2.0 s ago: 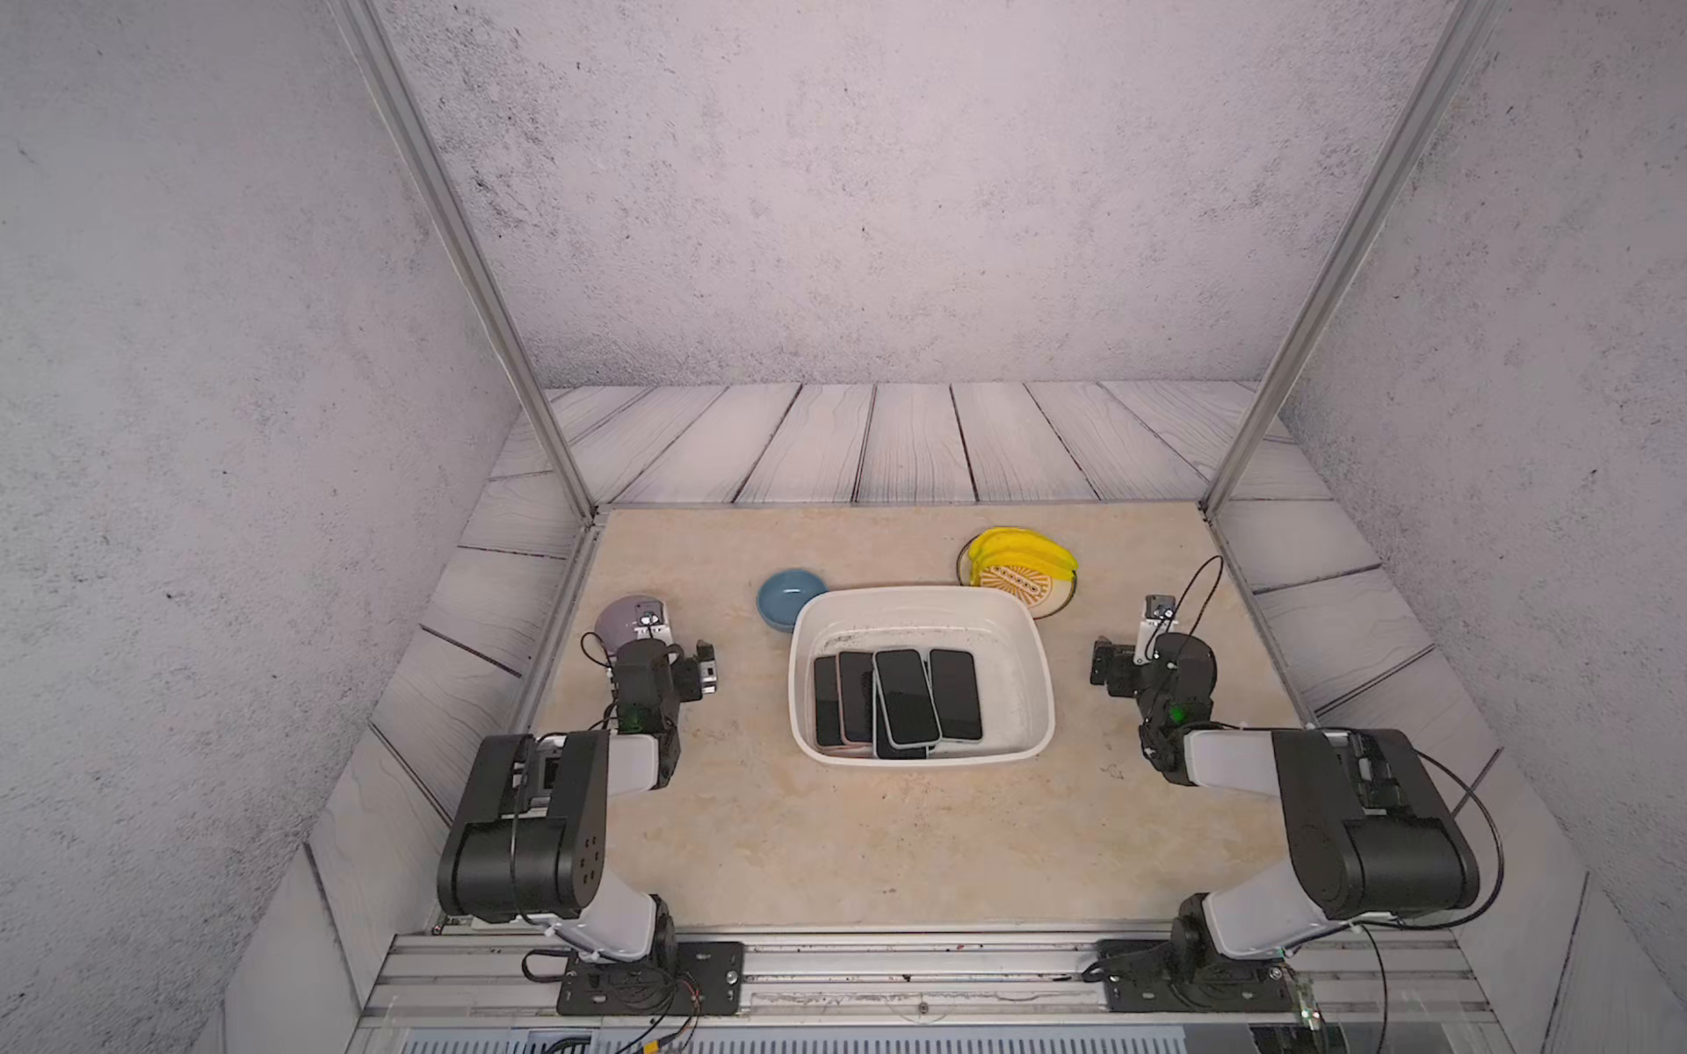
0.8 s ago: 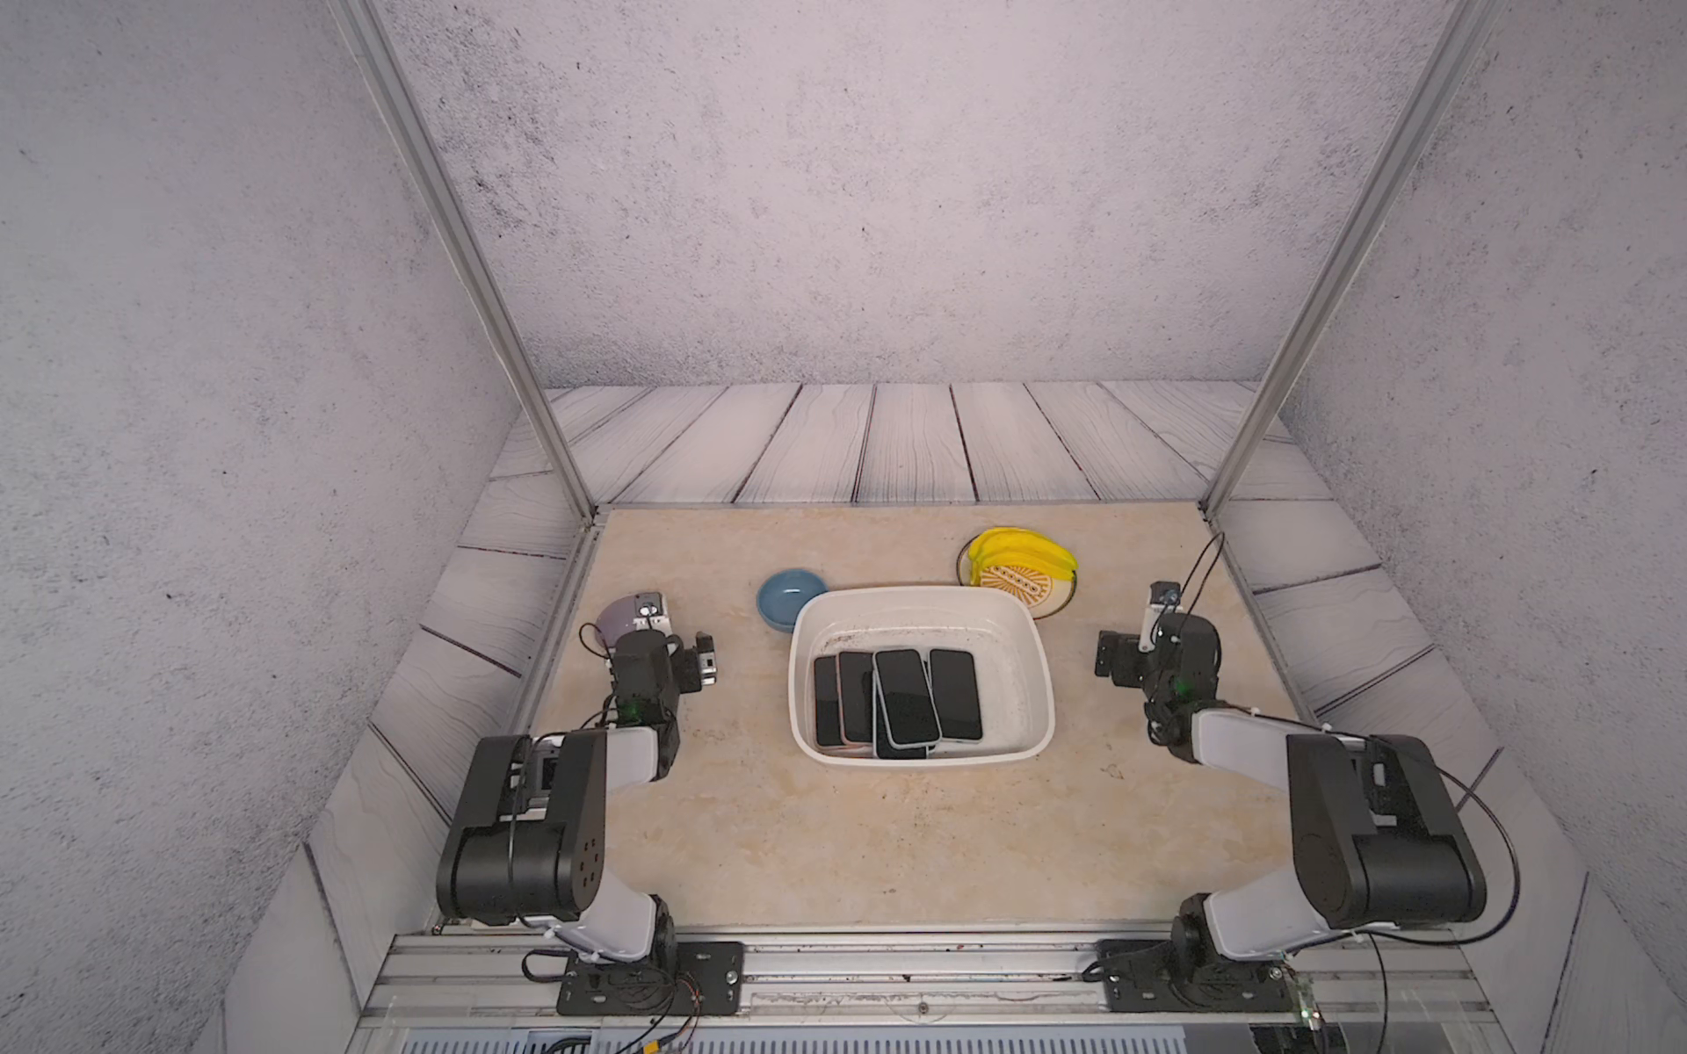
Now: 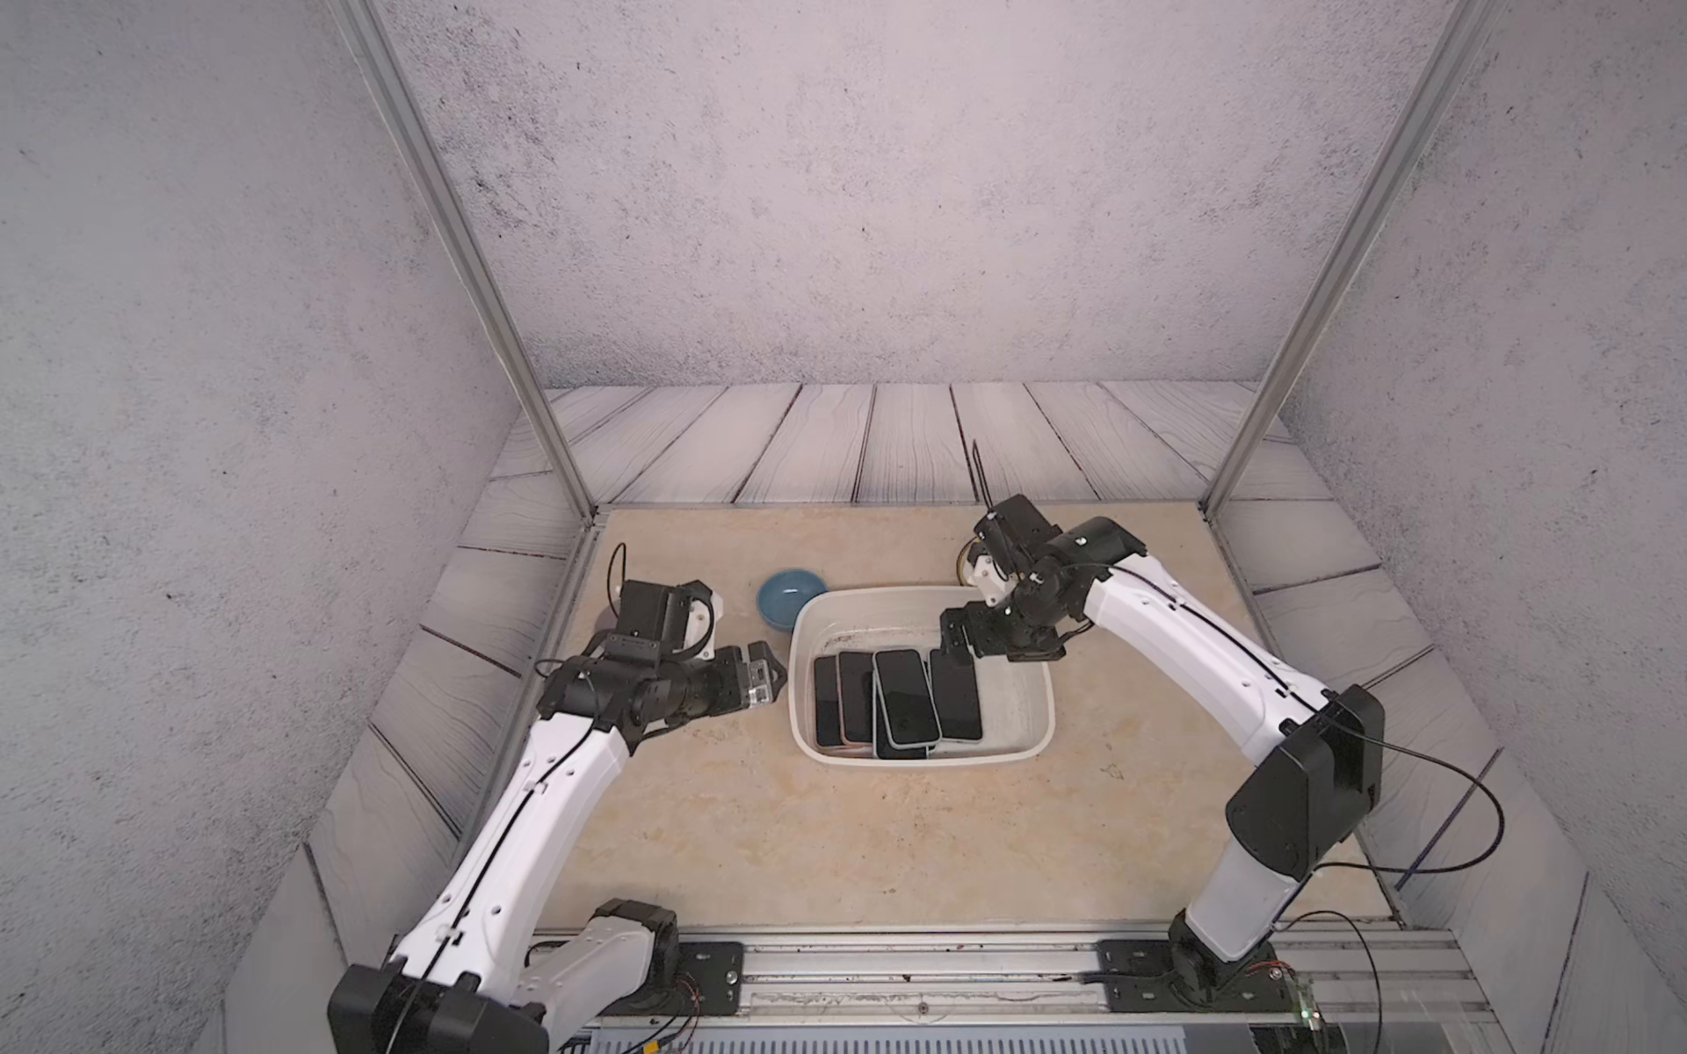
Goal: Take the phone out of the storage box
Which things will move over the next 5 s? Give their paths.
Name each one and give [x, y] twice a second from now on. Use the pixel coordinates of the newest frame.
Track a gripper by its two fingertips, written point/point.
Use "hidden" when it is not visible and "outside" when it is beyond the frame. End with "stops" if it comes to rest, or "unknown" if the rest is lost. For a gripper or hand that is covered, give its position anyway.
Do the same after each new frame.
phone with pale green edge: [904, 698] [904, 698] [904, 698] [904, 698] [904, 696] [916, 673] [989, 670] [1093, 690] [1119, 723] [1104, 731] [1090, 740]
robot's left gripper: [720, 692]/[784, 674] [732, 736]/[798, 721] [729, 741]/[795, 726] [724, 740]/[792, 728] [723, 740]/[792, 727] [723, 737]/[791, 723] [754, 720]/[815, 700] [783, 711]/[837, 687] stops
robot's right gripper: [945, 660]/[1011, 657] [909, 718]/[977, 711] [881, 719]/[943, 705] [872, 716]/[932, 704] [881, 713]/[929, 704] [892, 684]/[940, 675] [928, 678]/[978, 669] [1068, 705]/[1125, 710] [1091, 735]/[1148, 743] [1077, 741]/[1131, 750] [1062, 751]/[1114, 761]

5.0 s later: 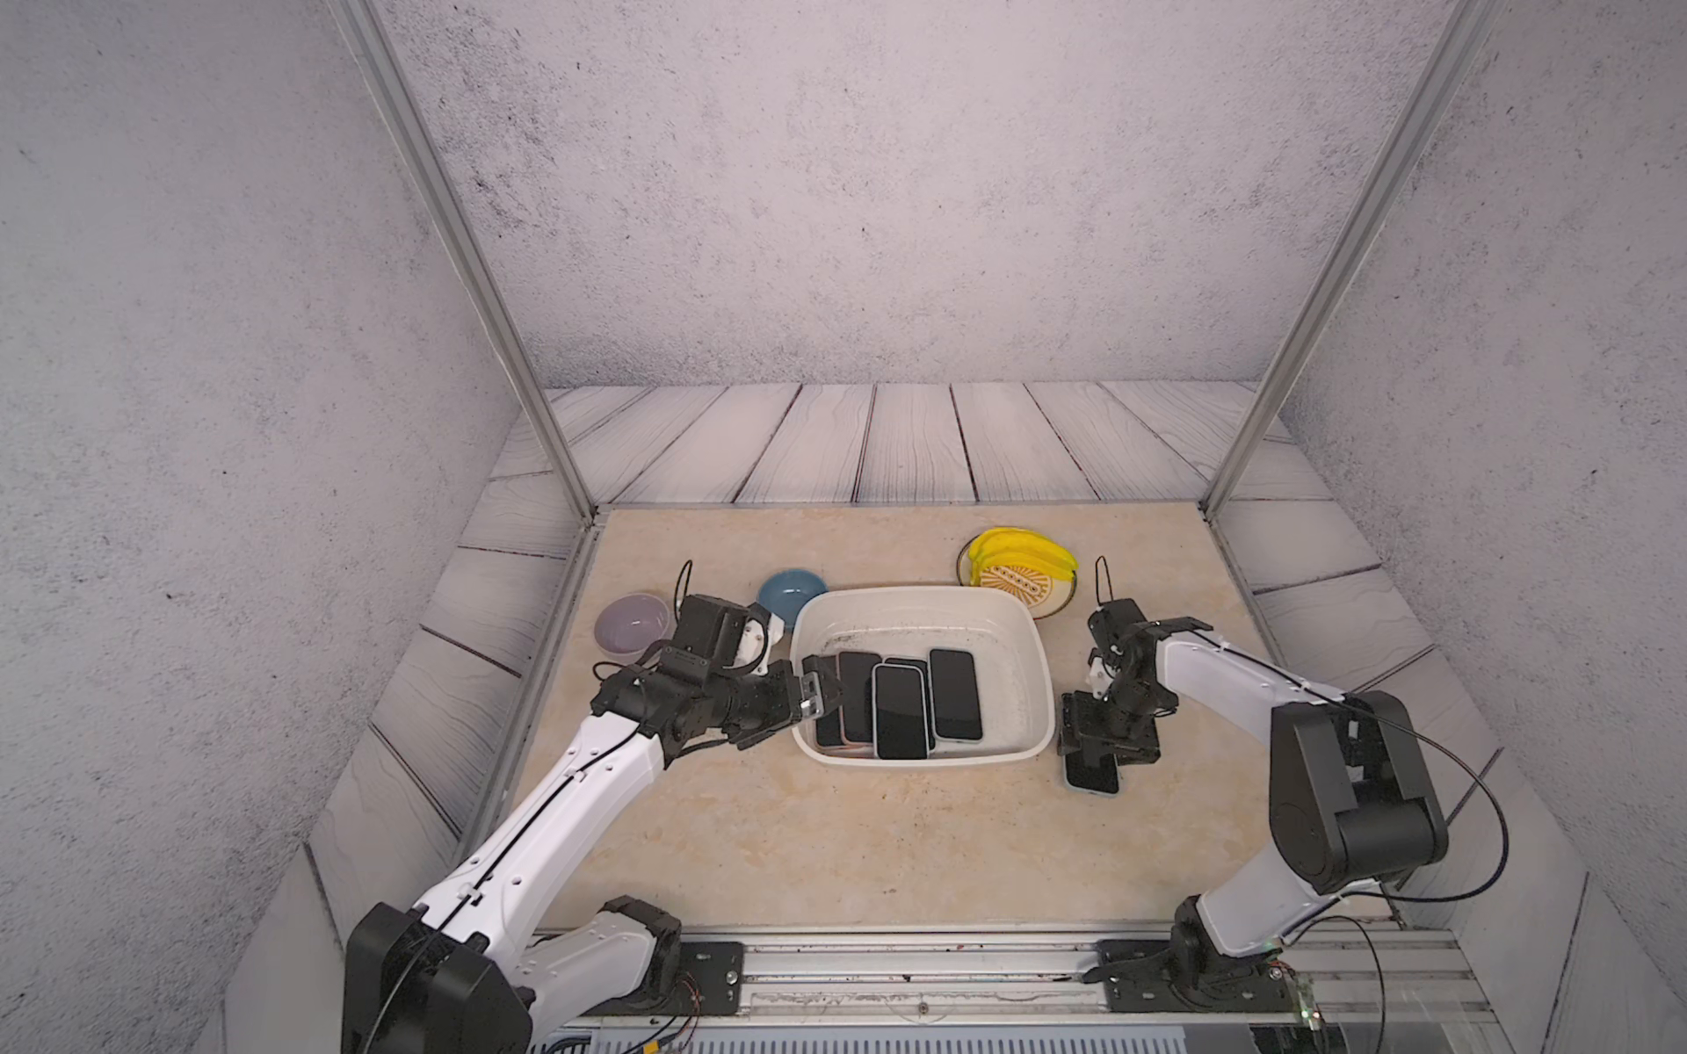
robot's left gripper: [794, 718]/[848, 694] [790, 720]/[845, 696] [785, 720]/[841, 697] [783, 720]/[839, 698] [779, 721]/[837, 701] [766, 734]/[827, 717] [753, 740]/[817, 726] stops
robot's right gripper: [1061, 752]/[1113, 762] [1044, 767]/[1096, 771] [1044, 770]/[1096, 773] [1051, 773]/[1121, 775] [1024, 654]/[1093, 667] [945, 681]/[1009, 688] [918, 694]/[979, 699] stops

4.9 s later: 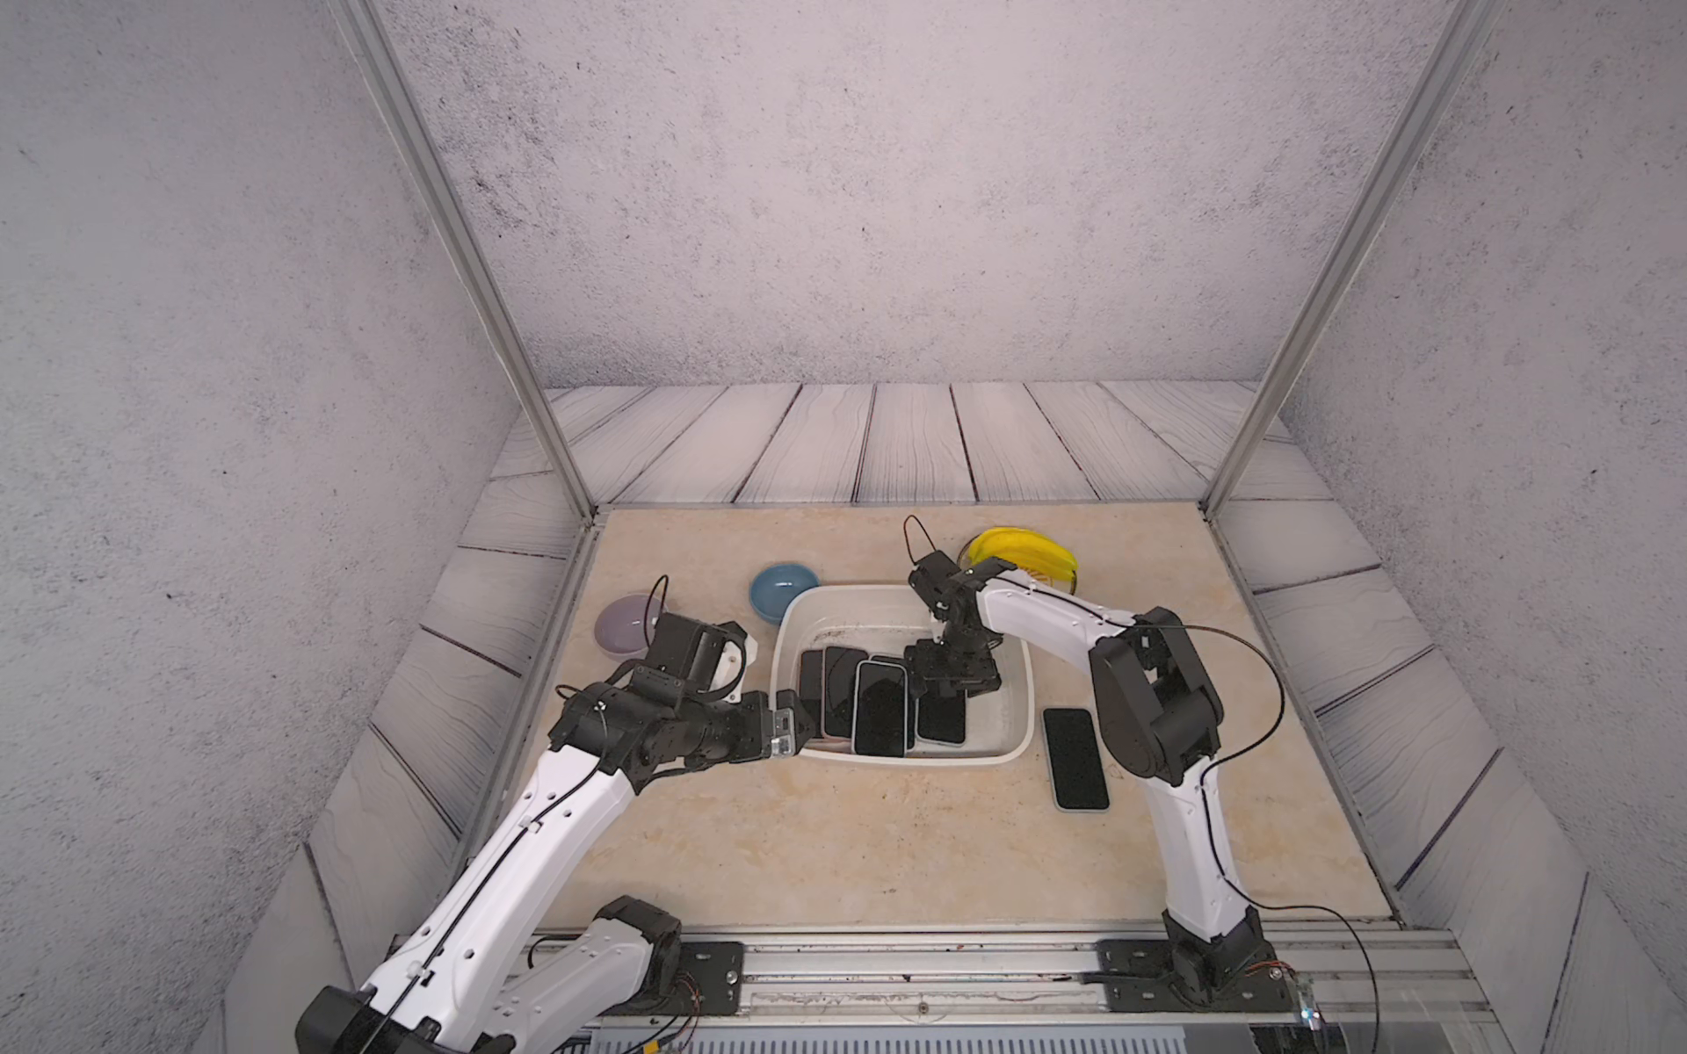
white storage box: [902, 675] [902, 675] [902, 675] [902, 675] [902, 675] [902, 675] [872, 662] stops
black phone: [941, 696] [944, 693] [970, 653] [1076, 682] [1099, 775] [1057, 822] [1022, 808] stops
phone with white edge: [880, 709] [880, 709] [880, 709] [880, 709] [880, 709] [880, 709] [851, 699] stops
black phone: [891, 701] [891, 701] [891, 701] [891, 701] [891, 701] [891, 701] [861, 694] stops
dark grey phone: [846, 690] [846, 690] [846, 690] [846, 690] [846, 690] [846, 690] [817, 683] stops
phone with pink edge: [820, 696] [820, 696] [820, 696] [820, 696] [820, 696] [820, 696] [793, 686] stops
robot's right gripper: [915, 698]/[968, 696] [921, 695]/[971, 689] [944, 653]/[997, 646] [1068, 668]/[1128, 675] [1070, 768]/[1131, 782] [1026, 821]/[1086, 825] [994, 809]/[1050, 806] [986, 800]/[1051, 791] [992, 744]/[1064, 736] [881, 681]/[948, 683] [843, 692]/[907, 693]

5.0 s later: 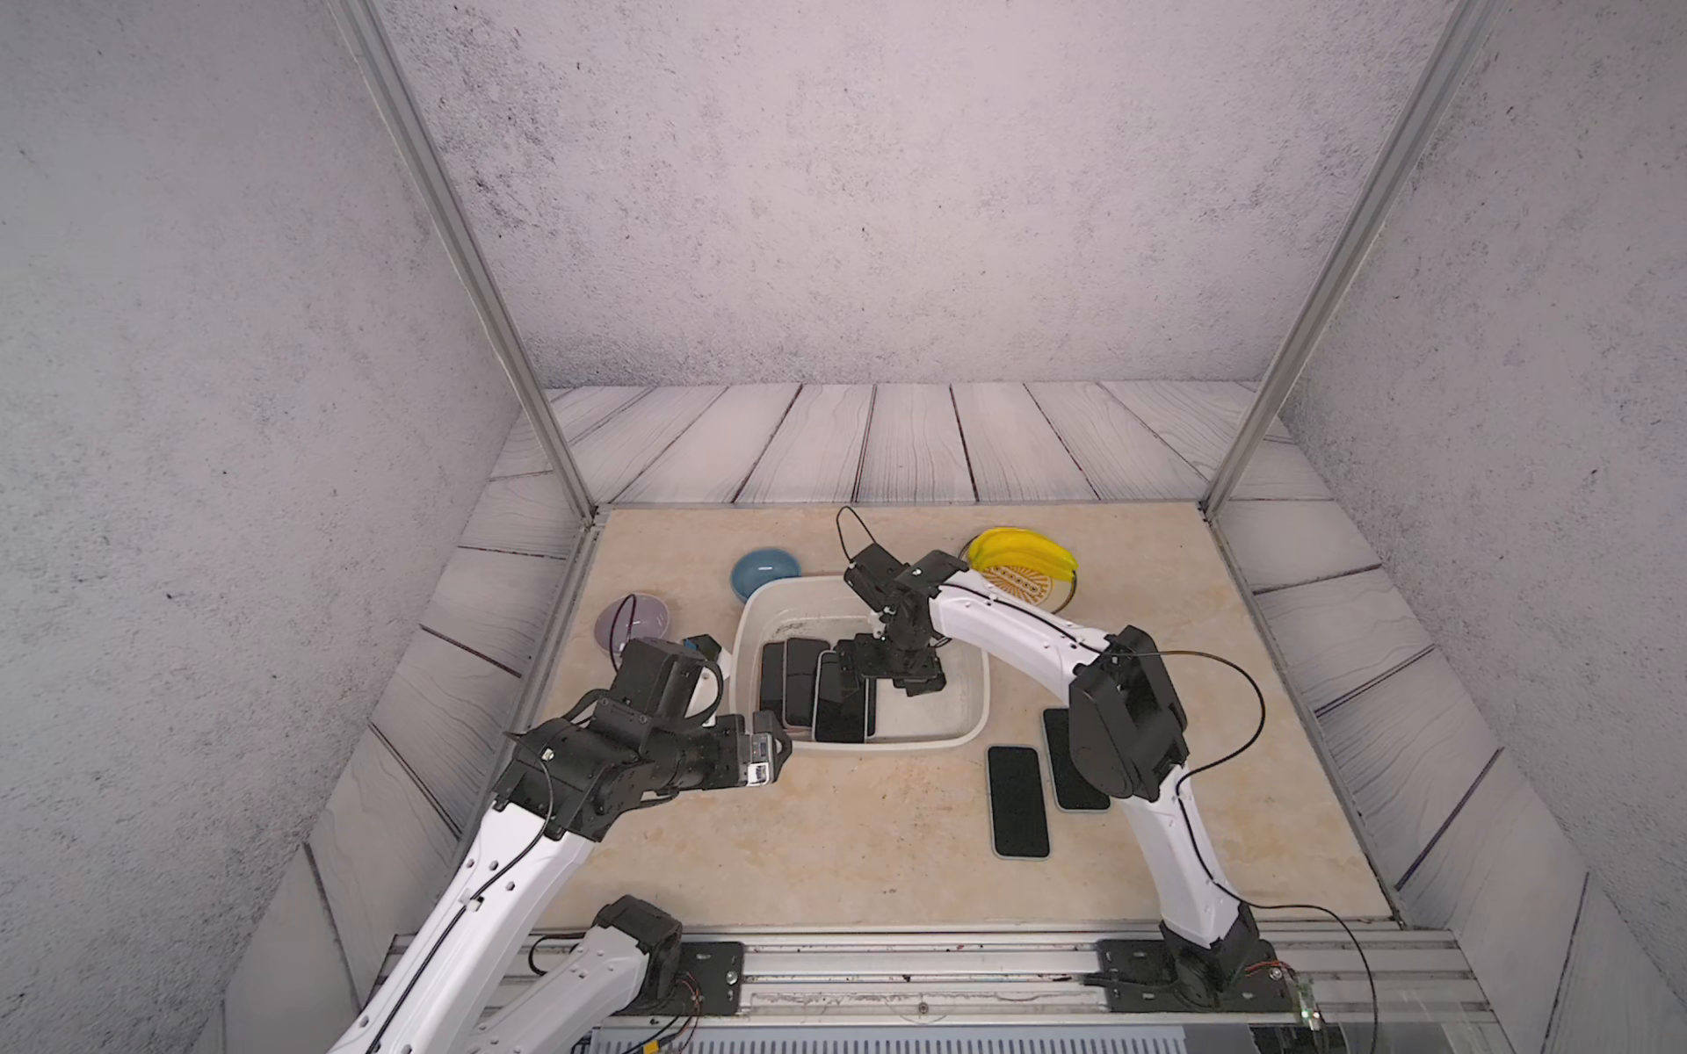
phone with white edge: [841, 698] [841, 698] [841, 698] [841, 698] [852, 693] [895, 659] [916, 667] [920, 690] [916, 699] [888, 747] [870, 798]
robot's left gripper: [718, 755]/[789, 747] [715, 758]/[787, 752] [708, 763]/[780, 761] [703, 767]/[776, 765] [706, 763]/[779, 761] [758, 742]/[821, 735] [824, 722]/[869, 712] [874, 719]/[912, 714] [903, 709]/[908, 708] [875, 759]/[881, 757] [858, 810]/[864, 808]
robot's right gripper: [842, 693]/[906, 694] [813, 690]/[876, 691] [809, 696]/[872, 699] [814, 693]/[868, 695] [827, 689]/[878, 688] [879, 627]/[931, 634] [895, 674]/[948, 683] [888, 675]/[941, 685] [886, 684]/[938, 694] [926, 665]/[995, 676] [998, 680]/[1064, 687]

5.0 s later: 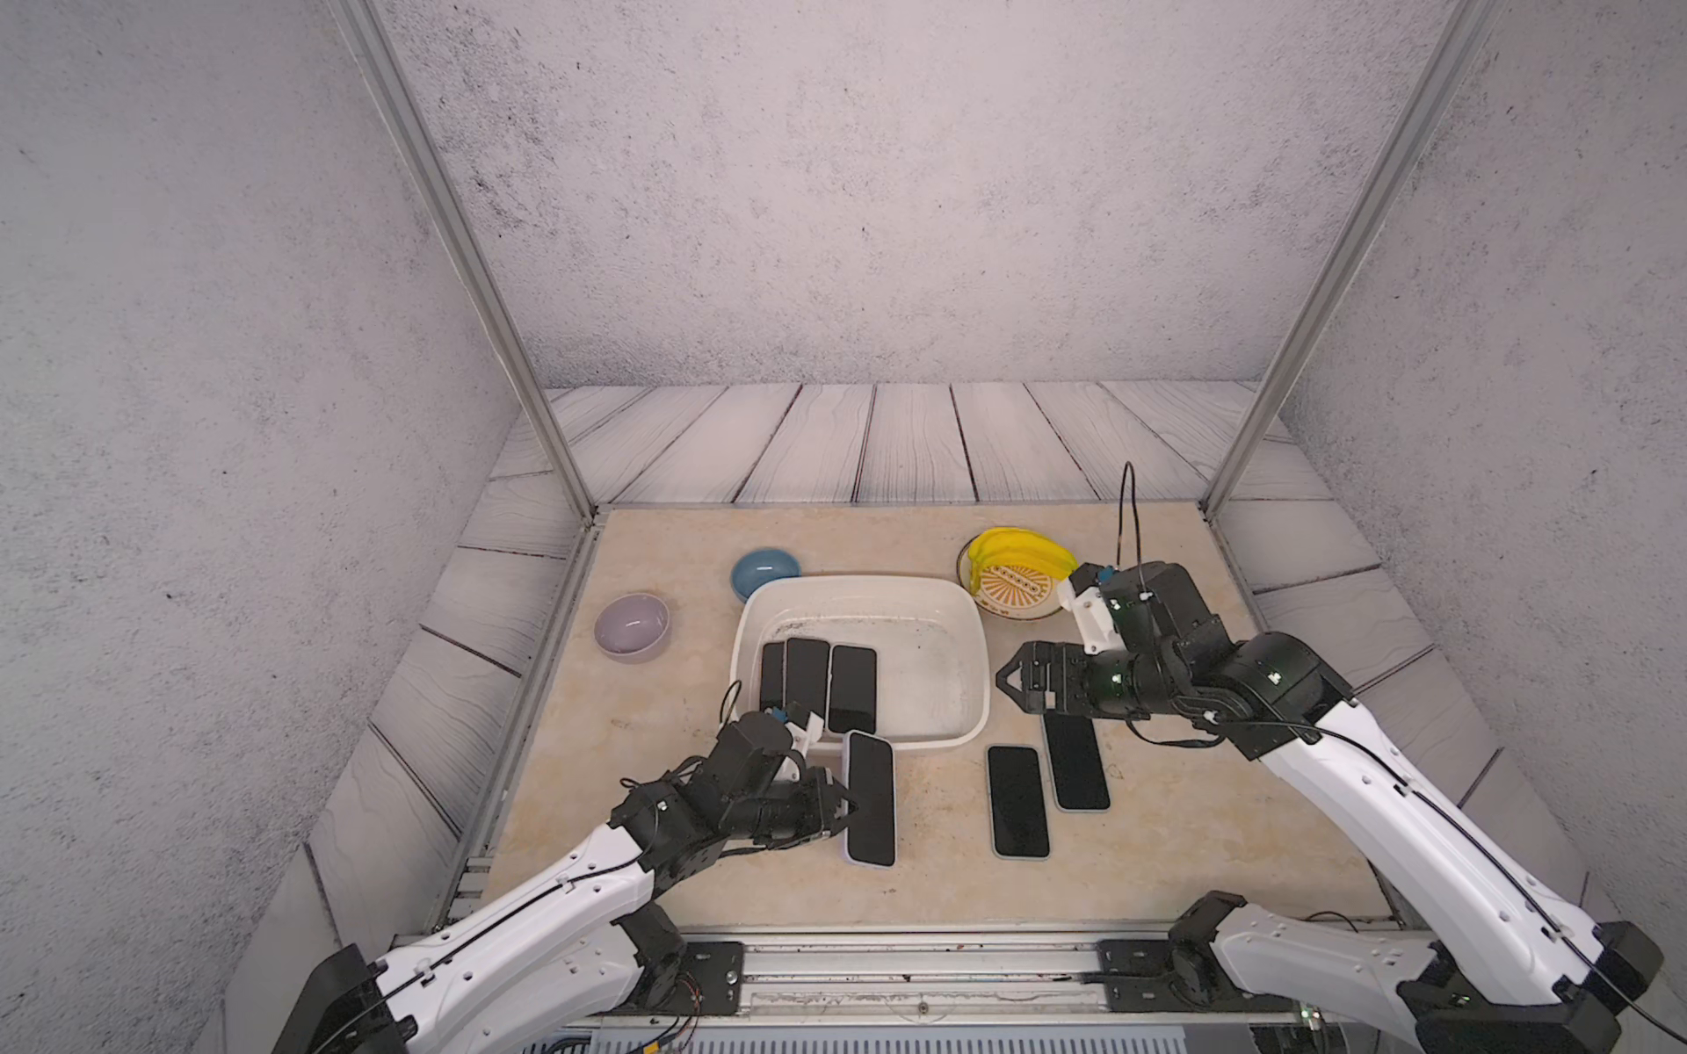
phone with white edge: [870, 798] [899, 830] [936, 817] [965, 812] stops
robot's left gripper: [858, 810]/[864, 808] [890, 839]/[896, 837] [929, 827]/[937, 824] [955, 819]/[962, 817] [952, 819]/[972, 812] [929, 825]/[976, 812] [898, 811]/[956, 803] [731, 765]/[796, 743] [732, 758]/[801, 744] [727, 765]/[796, 754] [722, 775]/[791, 765]
robot's right gripper: [998, 680]/[1064, 687] [995, 699]/[1058, 700] [997, 705]/[1058, 708] [1001, 705]/[1062, 708] [1008, 707]/[1071, 707] [999, 696]/[1061, 698] [978, 663]/[1038, 672] [886, 650]/[944, 661] [837, 683]/[898, 686] [822, 690]/[882, 692] [816, 691]/[877, 690]

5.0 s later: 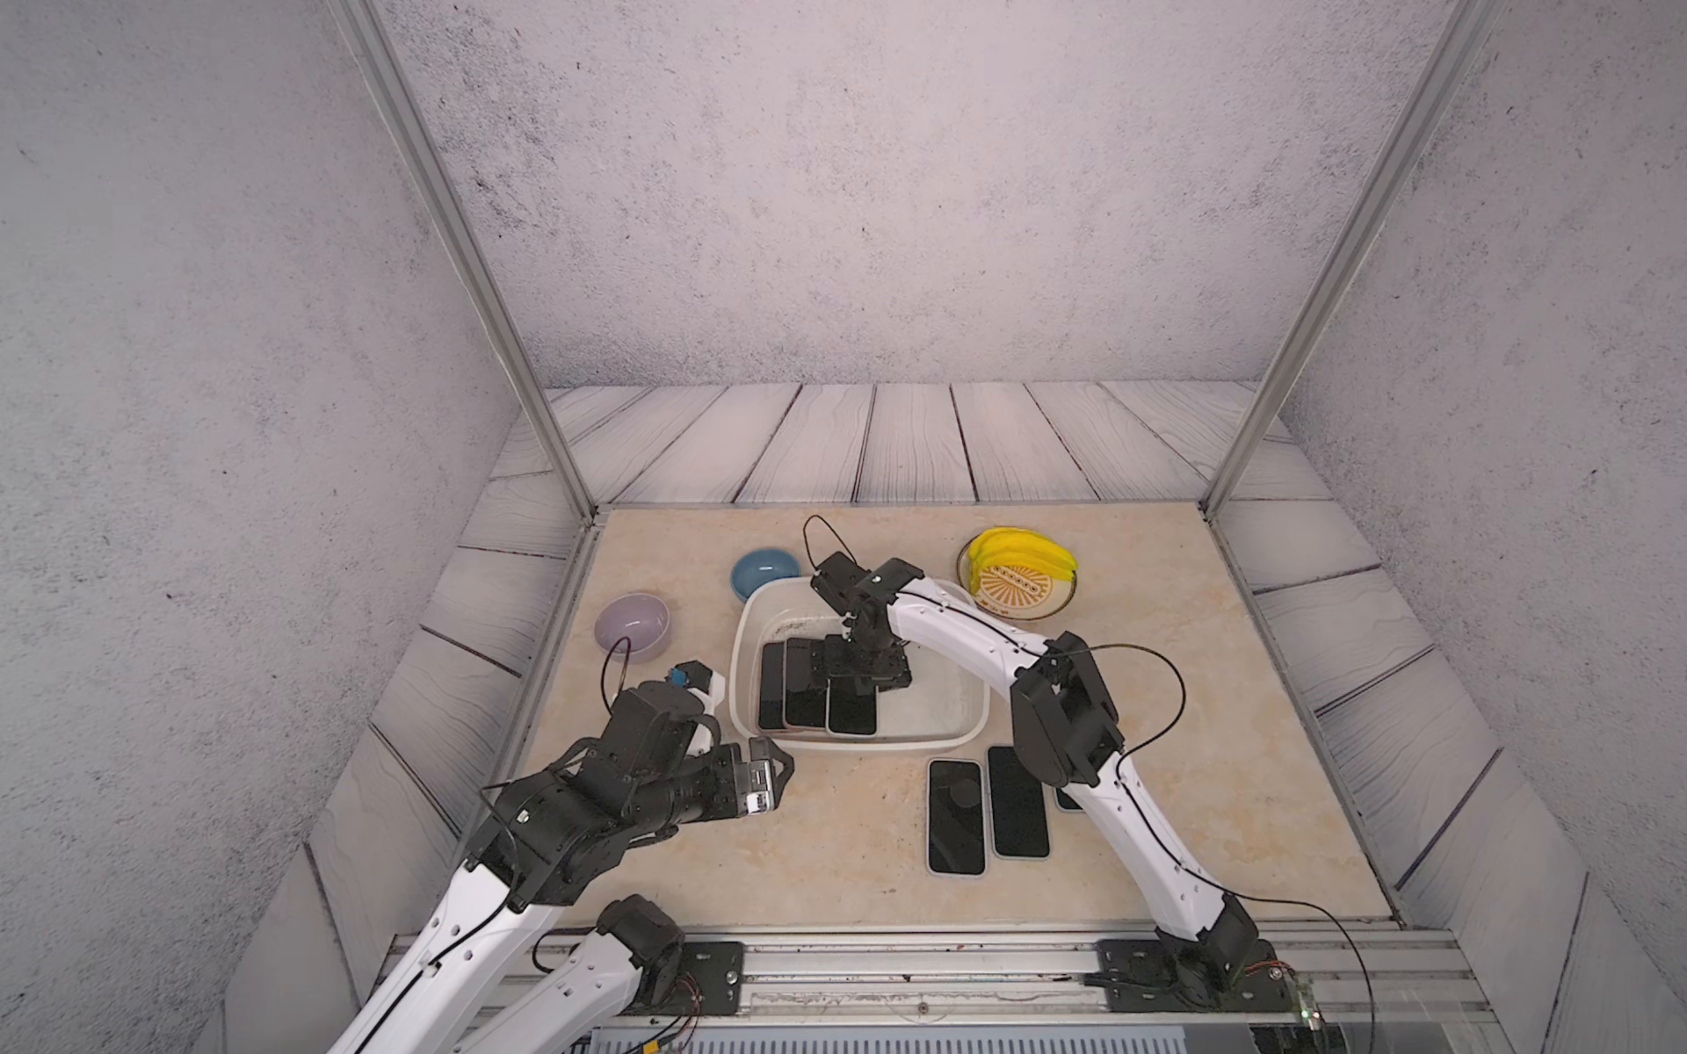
black phone: [851, 690] [857, 688] [899, 672] [908, 657] [910, 665] [898, 693] [874, 741] [851, 788] [869, 795] [886, 802] [907, 806]
robot's left gripper: [722, 775]/[791, 765] [724, 777]/[793, 767] [760, 761]/[824, 748] [820, 726]/[876, 712] [853, 711]/[902, 700] [883, 703]/[904, 698] [888, 708]/[895, 706] [839, 815]/[846, 813] [837, 852]/[844, 850] [869, 838]/[876, 836] [899, 831]/[907, 830]
robot's right gripper: [816, 691]/[877, 690] [831, 691]/[880, 685] [873, 674]/[923, 674] [881, 639]/[925, 653] [886, 655]/[929, 670] [877, 668]/[920, 682] [883, 667]/[934, 680] [965, 632]/[1016, 640] [964, 650]/[1013, 661] stops

